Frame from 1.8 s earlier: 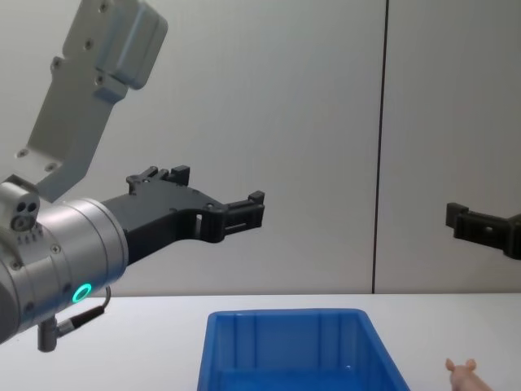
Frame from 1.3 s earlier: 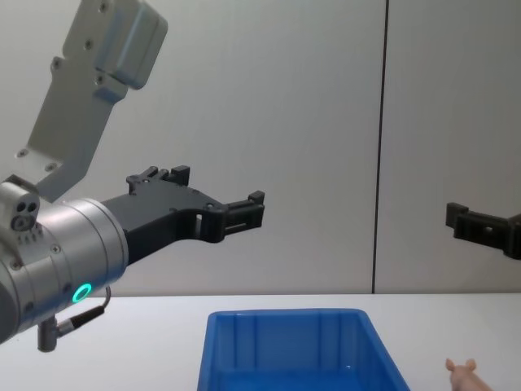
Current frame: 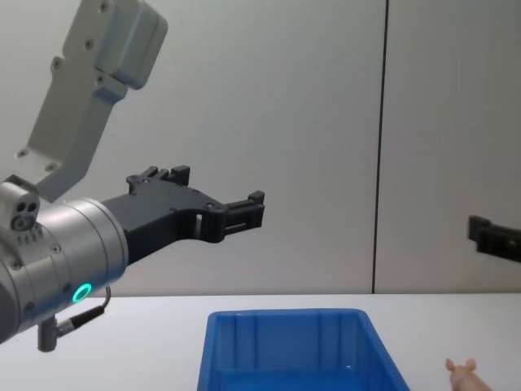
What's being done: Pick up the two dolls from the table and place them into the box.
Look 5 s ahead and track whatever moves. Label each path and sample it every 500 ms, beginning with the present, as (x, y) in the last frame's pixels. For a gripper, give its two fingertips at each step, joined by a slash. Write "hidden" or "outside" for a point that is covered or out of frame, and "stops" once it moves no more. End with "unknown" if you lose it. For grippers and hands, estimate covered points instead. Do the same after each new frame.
brown toy lion: hidden hidden hidden hidden hidden hidden (519, 389) (519, 383) (519, 381) (519, 355) (476, 311)
right gripper: (474, 227)/(519, 205) outside outside outside outside outside outside outside outside (518, 358)/(519, 344) (469, 320)/(482, 305)

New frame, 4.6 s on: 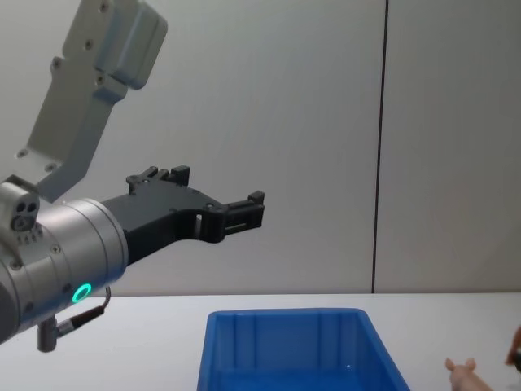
brown toy lion: (519, 349) (465, 302) (411, 254) (351, 272) hidden hidden hidden hidden hidden hidden hidden
right gripper: (518, 358)/(519, 344) (457, 311)/(473, 295) (396, 264)/(424, 247) (333, 230)/(372, 212) (287, 245)/(336, 221) (314, 233)/(369, 207) (383, 226)/(442, 202) (452, 240)/(506, 218) (481, 276)/(519, 253) (488, 318)/(519, 296) (484, 352)/(519, 330)

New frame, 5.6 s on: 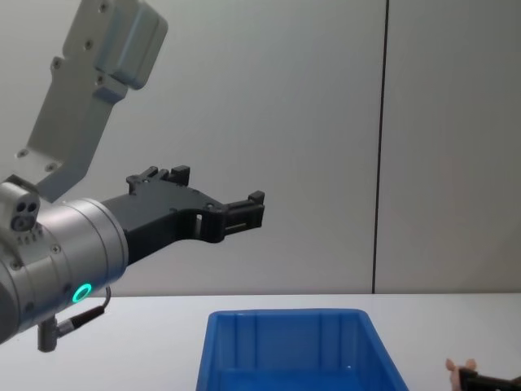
pink toy pig: (470, 383) (470, 383) (470, 383) (464, 380) (457, 378) (452, 320) (420, 258) (363, 267) (279, 361) (243, 374) (243, 374)
right gripper: (464, 379)/(519, 358) (445, 389)/(513, 380) (434, 389)/(497, 389) (438, 389)/(488, 389) (443, 389)/(478, 389) (438, 337)/(473, 326) (405, 275)/(441, 264) (361, 264)/(397, 252) (331, 273)/(373, 262) (331, 271)/(385, 257) (387, 250)/(444, 236)

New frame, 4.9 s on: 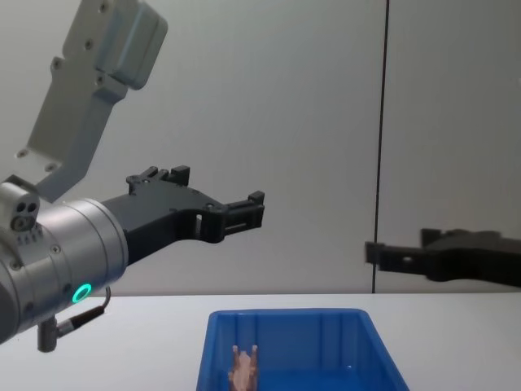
left gripper: (183, 173)/(257, 199) (183, 173)/(257, 199) (178, 170)/(252, 195) (144, 191)/(219, 217) (101, 253)/(176, 280) (75, 310)/(147, 339) (60, 359)/(130, 384) (60, 384)/(129, 389) (70, 387)/(138, 389) (83, 389)/(150, 389) (92, 389)/(159, 389)
right gripper: (371, 253)/(427, 238) (449, 241)/(512, 227) (510, 238)/(519, 223) outside outside outside outside outside outside outside outside

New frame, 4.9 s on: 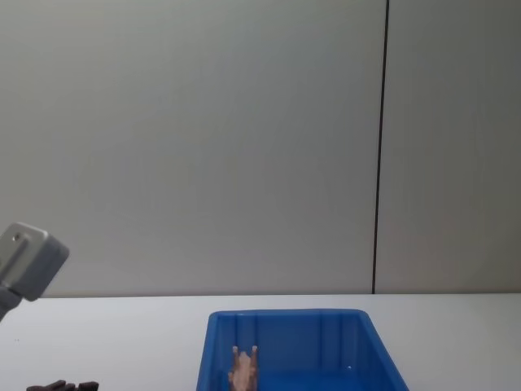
blue toy duck: hidden hidden hidden hidden hidden hidden hidden hidden (128, 364) (166, 283) (216, 245)
left gripper: (91, 389)/(159, 389) (94, 389)/(161, 389) (98, 389)/(165, 389) (98, 389)/(166, 389) (96, 389)/(165, 389) (105, 389)/(157, 389) (118, 389)/(142, 389) (122, 389)/(138, 389) (127, 340)/(140, 345) (164, 259)/(176, 263) (214, 220)/(225, 223)

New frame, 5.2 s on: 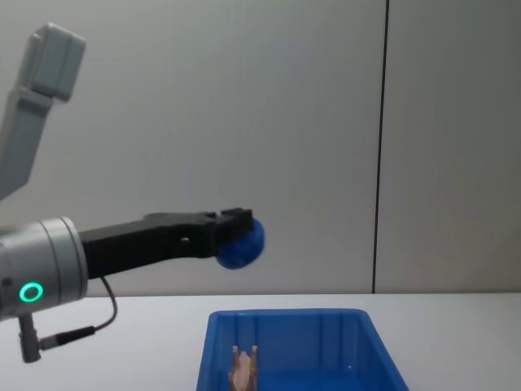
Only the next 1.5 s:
blue toy duck: (239, 242) (284, 284) (306, 321) (328, 358)
left gripper: (238, 216)/(248, 219) (284, 255)/(297, 259) (261, 244)/(292, 252) (239, 234)/(288, 244)

